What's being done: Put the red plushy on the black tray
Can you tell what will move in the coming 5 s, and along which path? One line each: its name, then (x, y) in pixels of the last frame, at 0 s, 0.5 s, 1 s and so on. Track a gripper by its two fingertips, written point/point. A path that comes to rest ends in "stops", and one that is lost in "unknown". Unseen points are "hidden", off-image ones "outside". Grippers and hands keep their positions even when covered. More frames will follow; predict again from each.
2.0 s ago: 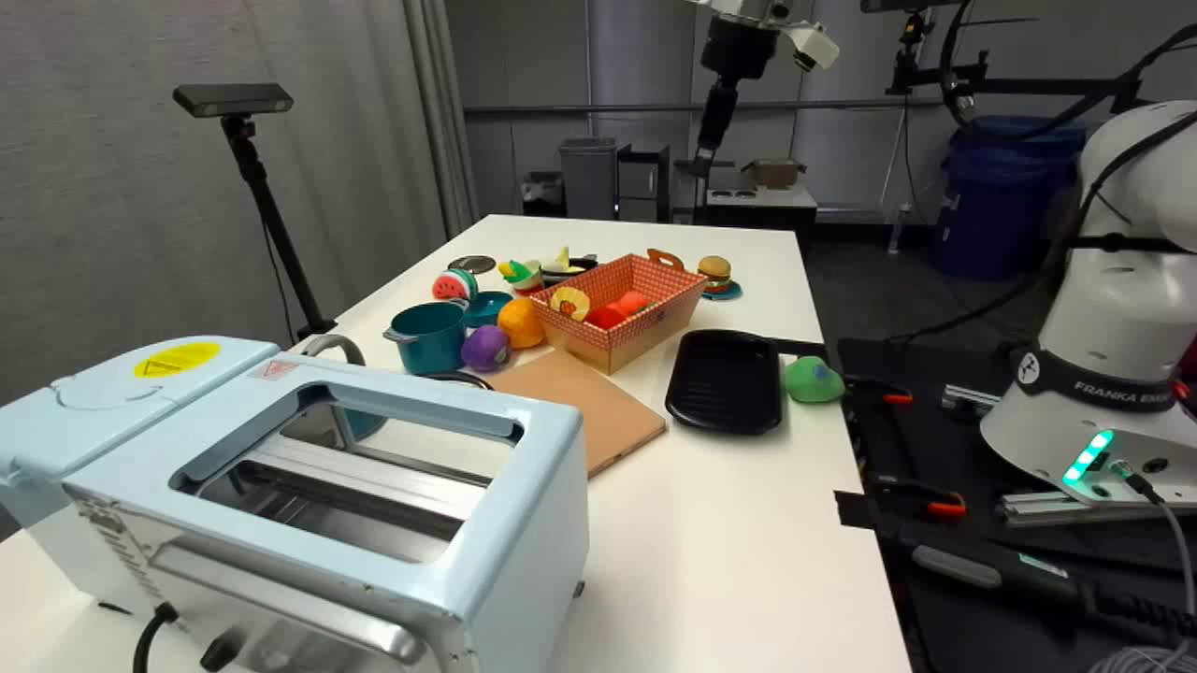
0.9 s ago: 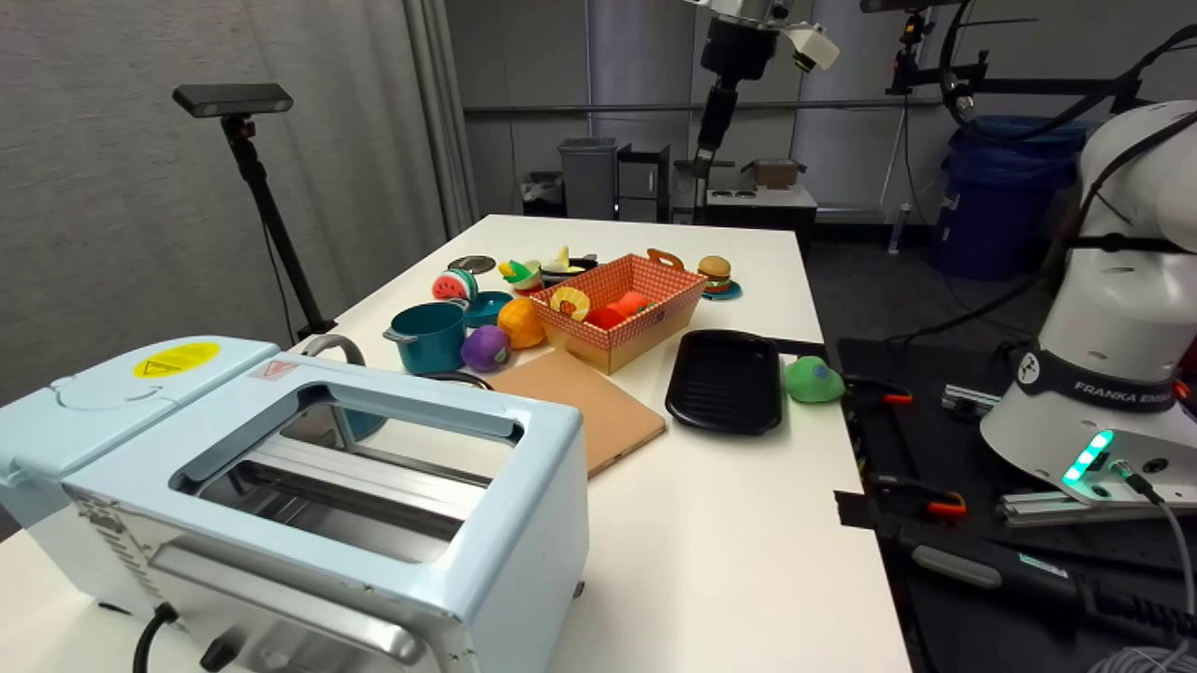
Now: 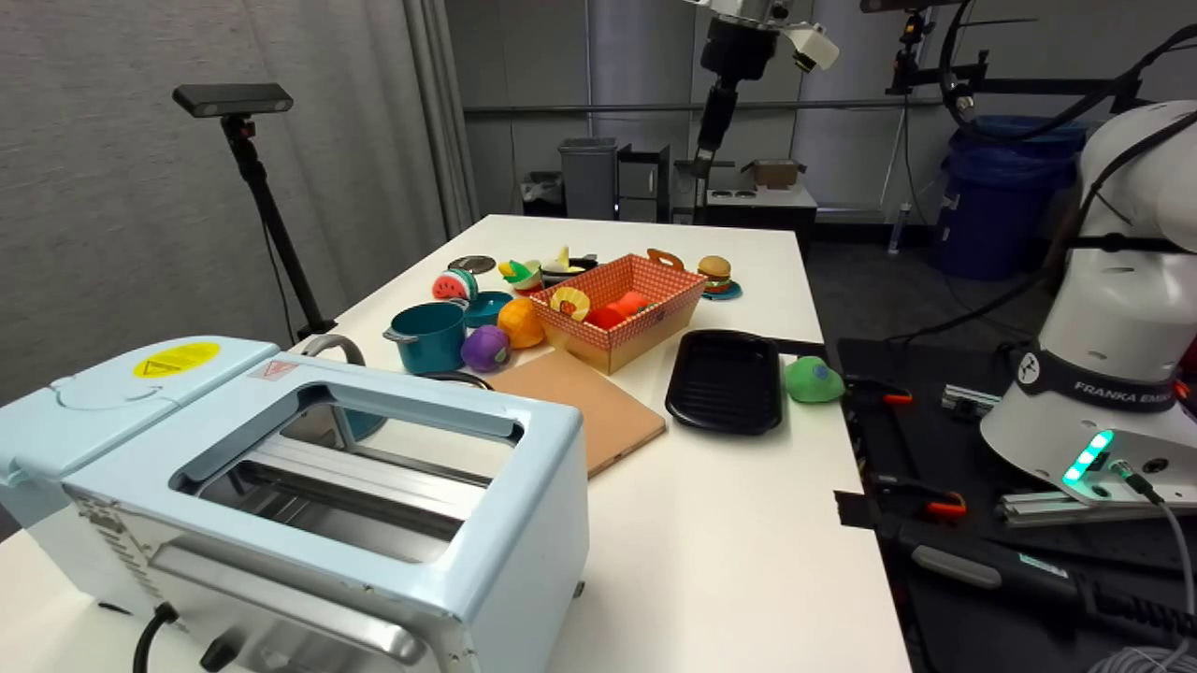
gripper: (704, 155)/(699, 175) (704, 155)/(699, 175) (704, 155)/(699, 175) (704, 155)/(699, 175) (704, 160)/(699, 180) (703, 175)/(698, 196) (691, 197)/(684, 219) (677, 217)/(668, 241) (659, 235)/(649, 259) (639, 258)/(629, 284) (615, 286)/(608, 315)

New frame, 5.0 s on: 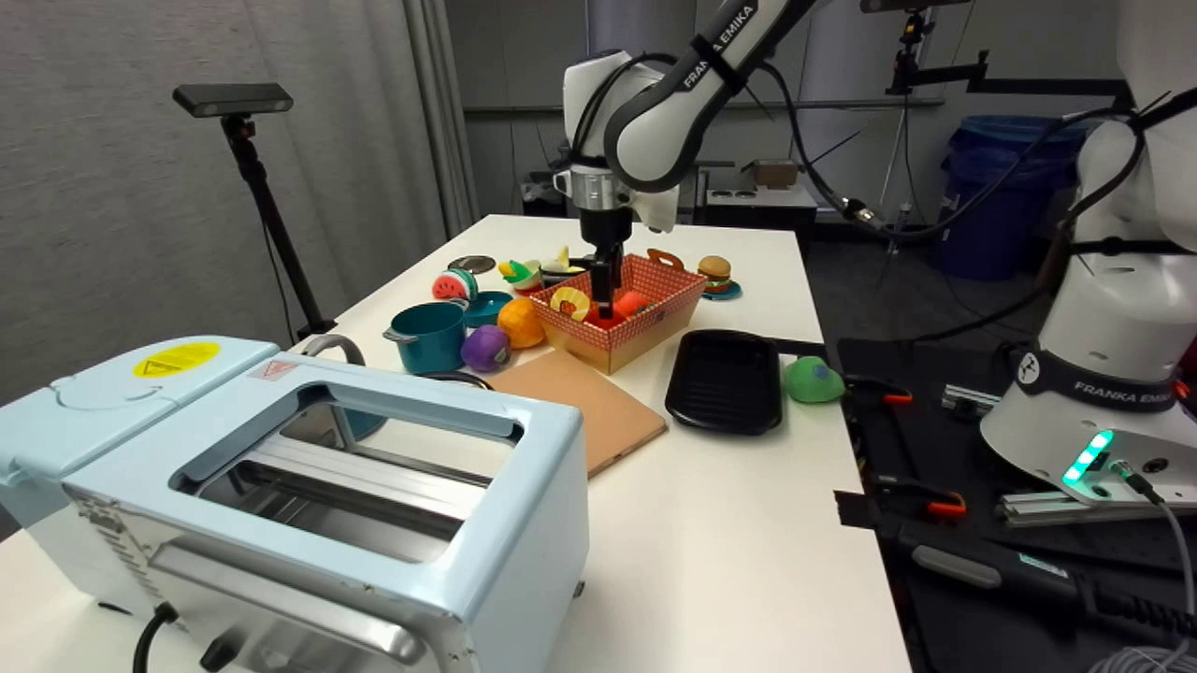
red plush tomato: (604, 323) (602, 323) (600, 322) (599, 320) (598, 319) (597, 316) (611, 292) (624, 267) (656, 268) (717, 307) (744, 342)
gripper: (615, 286)/(608, 315) (599, 298)/(592, 328) (599, 299)/(591, 329) (599, 299)/(591, 329) (598, 306)/(591, 329) (598, 311)/(594, 319) (593, 290)/(590, 295) (610, 253)/(606, 259) (650, 240)/(646, 246) (715, 284)/(714, 292) (751, 313)/(752, 336)

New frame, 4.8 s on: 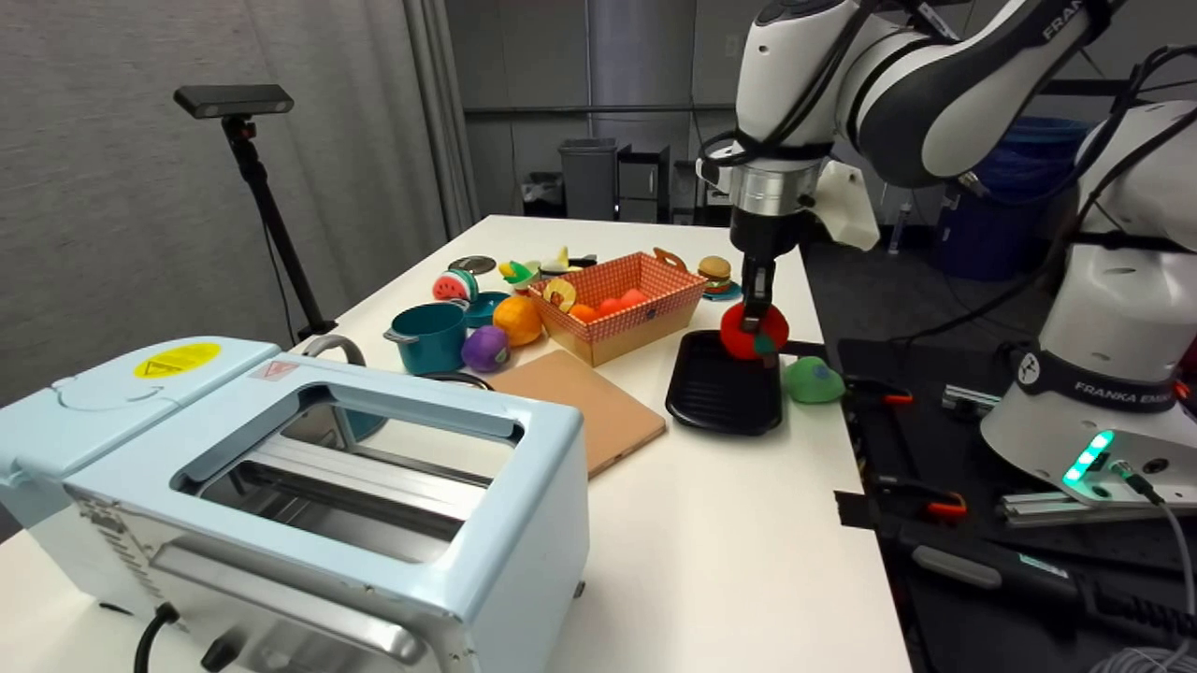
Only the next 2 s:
red plush tomato: (754, 331) (730, 359) (710, 367) (715, 352) (720, 344)
gripper: (747, 314)/(747, 326) (756, 305)/(760, 344) (760, 305)/(769, 354) stops

